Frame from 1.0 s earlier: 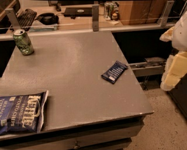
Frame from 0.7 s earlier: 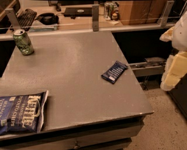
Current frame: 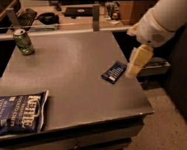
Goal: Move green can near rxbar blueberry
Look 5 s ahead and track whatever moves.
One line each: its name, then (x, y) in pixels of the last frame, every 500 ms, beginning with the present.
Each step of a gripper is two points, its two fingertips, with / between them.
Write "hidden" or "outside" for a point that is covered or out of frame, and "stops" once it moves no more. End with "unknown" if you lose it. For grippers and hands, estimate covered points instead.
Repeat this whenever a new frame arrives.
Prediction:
green soda can: (24, 42) (24, 42) (24, 42) (24, 42) (24, 42) (24, 42) (24, 42) (24, 42) (24, 42) (24, 41) (26, 39)
robot gripper with yellow fingers: (129, 76)/(129, 32) (102, 67)/(103, 27) (87, 61)/(89, 22) (74, 57)/(79, 23) (59, 54)/(66, 25) (43, 53)/(52, 27) (29, 53)/(41, 28) (23, 53)/(35, 31) (20, 50)/(30, 34) (21, 44)/(27, 35) (24, 41)/(29, 34)

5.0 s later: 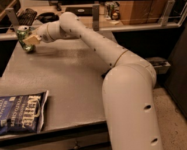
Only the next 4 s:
green soda can: (26, 39) (35, 39) (50, 44) (66, 51) (83, 57) (93, 60) (98, 59) (100, 58) (98, 58)
robot gripper with yellow fingers: (24, 41)/(29, 34) (33, 42)/(38, 34) (48, 47)/(53, 39) (65, 54)/(70, 45) (82, 61)/(87, 52) (91, 63)/(97, 54) (96, 64)/(103, 54) (99, 65)/(107, 53) (102, 72)/(122, 46)

